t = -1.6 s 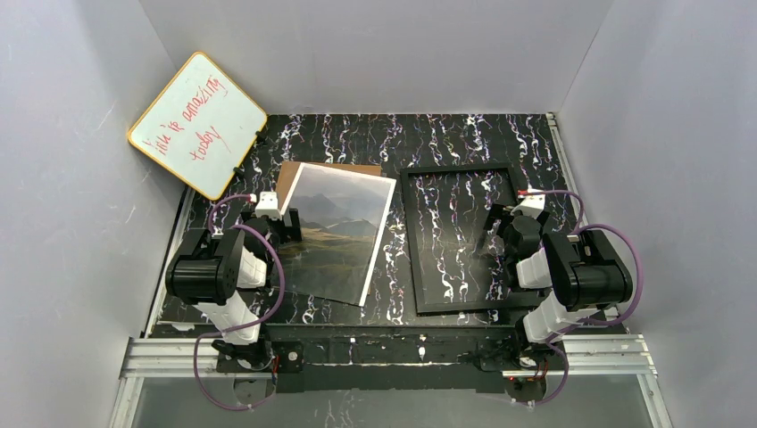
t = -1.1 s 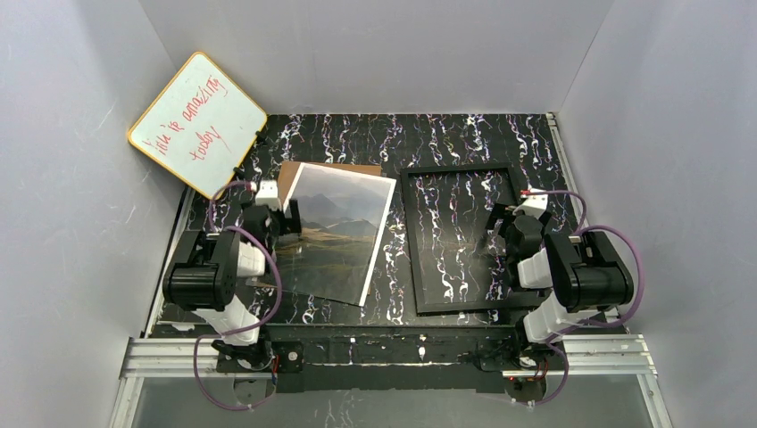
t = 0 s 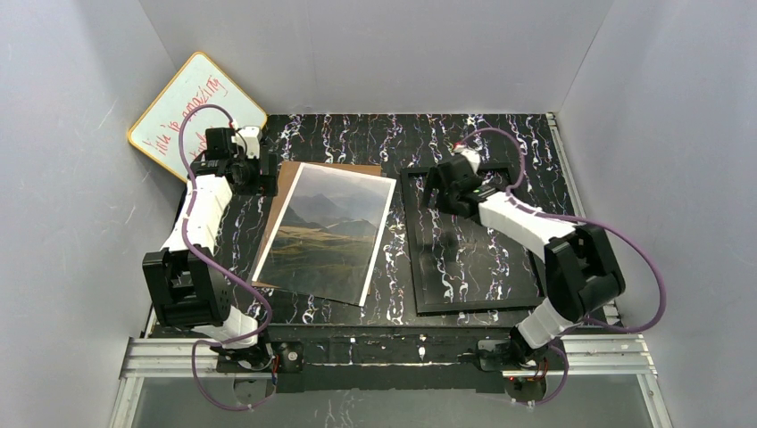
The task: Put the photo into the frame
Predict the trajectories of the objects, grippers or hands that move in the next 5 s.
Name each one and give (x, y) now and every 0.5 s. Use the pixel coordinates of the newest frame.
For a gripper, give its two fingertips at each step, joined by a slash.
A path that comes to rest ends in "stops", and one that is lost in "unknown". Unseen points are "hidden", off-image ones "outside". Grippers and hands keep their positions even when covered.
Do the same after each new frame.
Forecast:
wooden picture frame: (470, 238) (465, 238) (460, 238) (440, 227) (392, 199) (359, 185) (340, 175) (331, 166) (338, 178) (356, 198) (408, 201)
robot's left gripper: (250, 187)/(281, 191) (251, 197)/(282, 201) (255, 202)/(284, 207) (264, 197)/(293, 203) (272, 195)/(301, 202) (296, 196)/(322, 201) (316, 206)/(338, 201) (318, 207)/(334, 204) (307, 206)/(313, 206) (301, 209)/(307, 209) (313, 212)/(335, 215)
robot's right gripper: (426, 200)/(457, 208) (407, 232)/(436, 231) (404, 233)/(416, 232) (389, 221)/(398, 221) (341, 172)/(349, 173) (343, 135)/(347, 140) (333, 124)/(332, 131) (337, 116)/(334, 123) (364, 136)/(364, 150) (385, 167)/(391, 174) (437, 170)/(441, 176)

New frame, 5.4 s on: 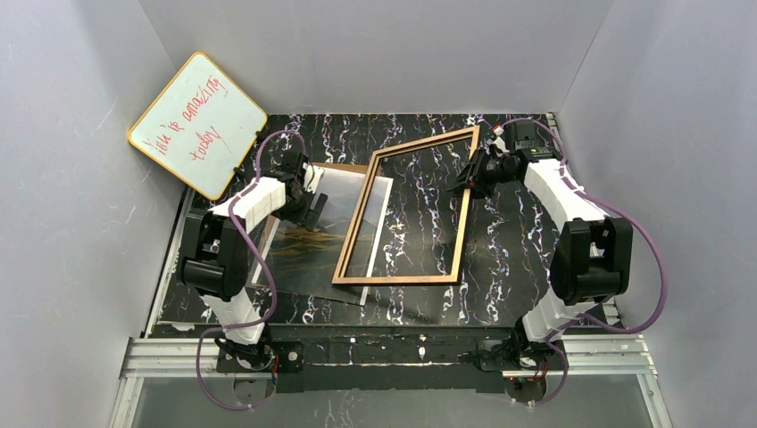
wooden picture frame: (410, 209) (415, 220) (414, 229) (414, 231) (414, 231) (416, 231) (439, 226) (458, 227) stops
robot's left gripper: (290, 221)/(313, 231) (283, 221)/(303, 234) (282, 220)/(303, 233) (282, 221)/(302, 234) (276, 223)/(297, 236) (270, 225)/(291, 238) (266, 222)/(287, 236) (263, 221)/(283, 235) (248, 219)/(269, 232) (245, 225)/(267, 238) (241, 196)/(267, 209)
robot's right gripper: (448, 189)/(453, 193) (464, 212)/(470, 216) (469, 225)/(481, 230) (465, 210)/(483, 217) (362, 197)/(382, 198) (358, 211)/(372, 210) (380, 224)/(388, 223) (401, 223)/(409, 223) (395, 222)/(405, 222) (374, 210)/(396, 213) (364, 228)/(387, 234)

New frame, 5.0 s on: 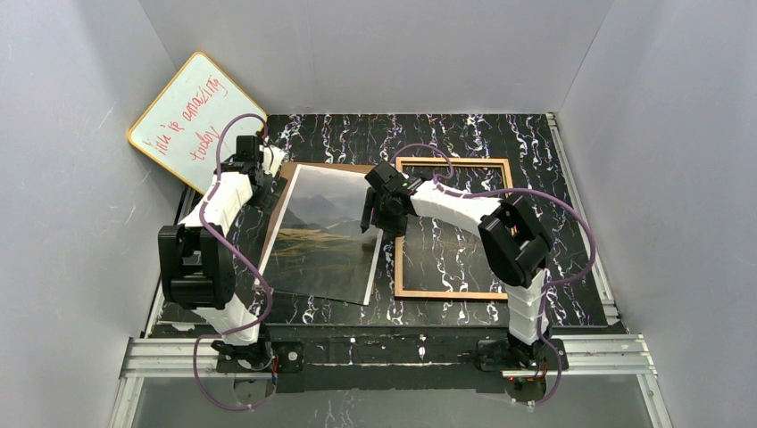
landscape photo: (325, 233) (320, 234) (310, 236) stops
clear plastic sheet: (325, 233) (320, 234) (310, 236) stops
robot's left gripper: (241, 196)/(268, 210) (243, 198)/(270, 211) (243, 201)/(268, 214) (244, 212)/(268, 226) (243, 213)/(266, 227) (243, 214)/(265, 227) stops
robot's right gripper: (364, 229)/(387, 236) (363, 236)/(387, 242) (339, 251)/(363, 256) (364, 204)/(387, 213) (364, 193)/(382, 201) (358, 193)/(374, 202) (359, 192)/(373, 202) (363, 195)/(378, 205) (362, 194)/(376, 204) (359, 190)/(370, 201) (352, 193)/(359, 205)

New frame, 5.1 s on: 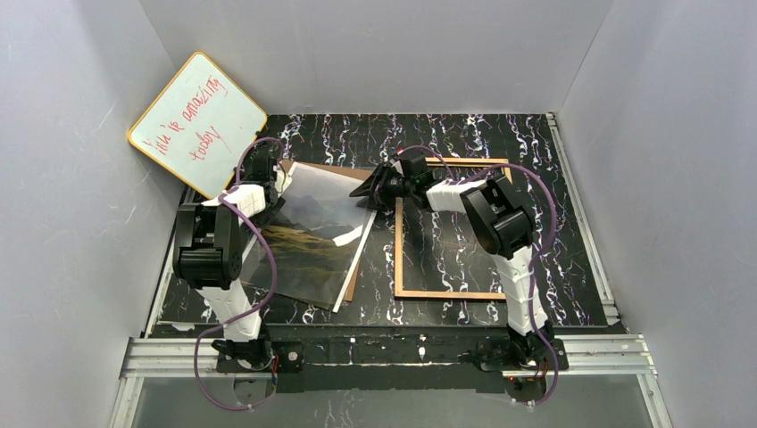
wooden picture frame: (458, 227) (458, 227) (458, 227) (458, 227) (457, 232) (456, 239) (447, 237) (424, 227) (388, 225) (383, 229) (384, 232)
clear plastic sheet: (311, 233) (321, 219) (394, 185) (506, 144) (520, 140) (525, 140) (519, 141) (499, 146) (474, 153) (458, 162) (424, 178)
robot's left gripper: (243, 211)/(259, 225) (248, 216)/(265, 230) (262, 171)/(288, 189) (367, 200)/(389, 216) (392, 218)/(408, 226) (406, 216)/(407, 217) (405, 208)/(407, 210) (368, 187)/(371, 188) (325, 213)/(328, 213) (328, 218)/(331, 218) (302, 191)/(326, 193)
robot's right gripper: (350, 194)/(357, 203) (345, 201)/(345, 201) (407, 135)/(407, 135) (531, 130)/(531, 130) (540, 130)/(540, 130) (549, 131)/(549, 131) (553, 130)/(553, 130) (531, 128)/(531, 128) (509, 128)/(509, 128) (494, 136)/(494, 136) (470, 144)/(470, 144)

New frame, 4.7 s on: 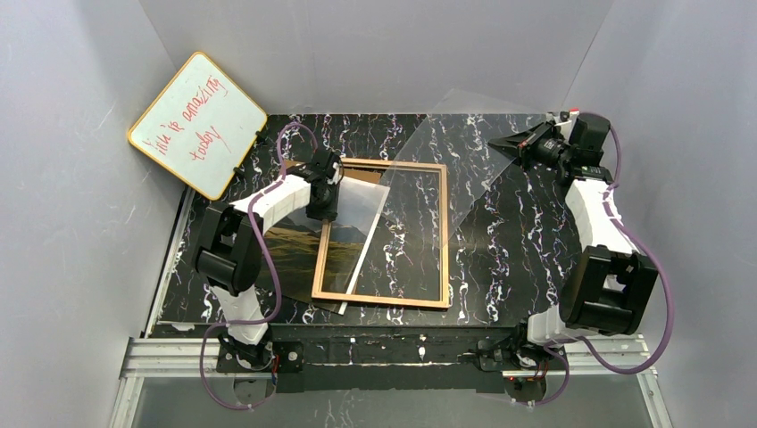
clear plastic sheet: (452, 167) (406, 185) (377, 226) (372, 237) (368, 243) stops
robot's left gripper: (327, 221)/(333, 221) (273, 172)/(303, 173) (265, 196)/(293, 200) (280, 219)/(305, 230) (288, 230)/(311, 243) (285, 232)/(308, 246) (283, 233)/(306, 247) (281, 232)/(304, 247) (281, 228)/(305, 243) (284, 228)/(307, 243) (287, 236)/(309, 251)
robot's right gripper: (490, 141)/(490, 141) (445, 145)/(445, 145) (406, 185)/(406, 185) (405, 207)/(407, 210) (406, 213)/(414, 225) (414, 221)/(427, 235) (420, 225)/(444, 243) (418, 223)/(444, 239) (409, 255)/(434, 268) (411, 266)/(436, 278) (403, 259)/(424, 272)

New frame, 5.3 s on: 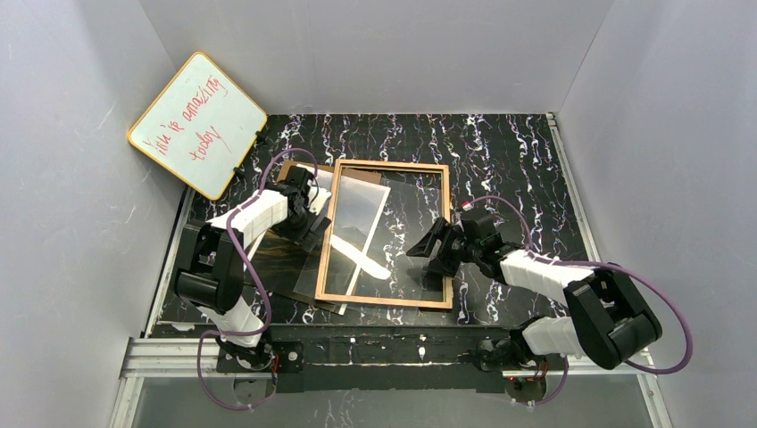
clear plastic sheet: (368, 247) (371, 242) (374, 237) (378, 232) (384, 231) (387, 233) (387, 233) (386, 229) (384, 224) stops
robot's right gripper: (408, 252)/(424, 266) (408, 244)/(416, 255) (411, 229)/(412, 230) (415, 237)/(417, 238) (425, 235)/(425, 235) (427, 235)/(427, 235) (428, 237)/(428, 237) (426, 230)/(426, 230) (423, 226)/(423, 226) stops

